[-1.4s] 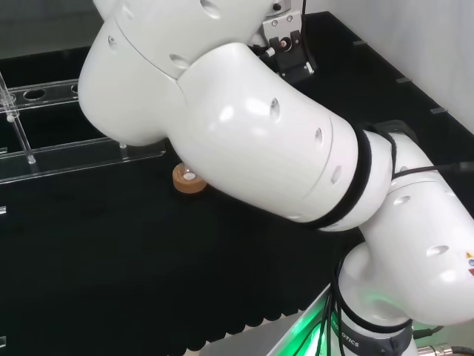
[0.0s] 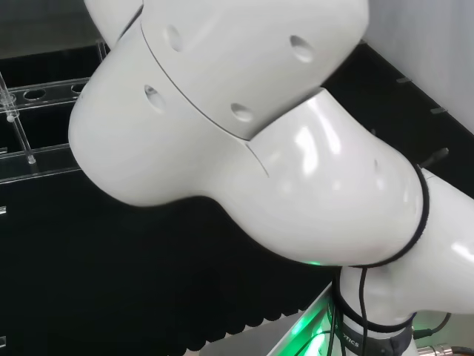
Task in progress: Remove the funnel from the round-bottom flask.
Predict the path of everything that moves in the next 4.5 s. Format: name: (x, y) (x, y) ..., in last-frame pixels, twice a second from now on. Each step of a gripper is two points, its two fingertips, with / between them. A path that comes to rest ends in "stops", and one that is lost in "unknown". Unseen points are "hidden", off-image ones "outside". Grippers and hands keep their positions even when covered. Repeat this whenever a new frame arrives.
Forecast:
robot gripper: (204, 104)/(248, 93) (189, 104)/(233, 95) (176, 115)/(221, 108) (167, 126)/(212, 120) (163, 133)/(207, 128) (169, 133)/(202, 129) (174, 133)/(196, 130) (175, 119)/(193, 116) (174, 96)/(192, 93) (181, 74)/(199, 71)

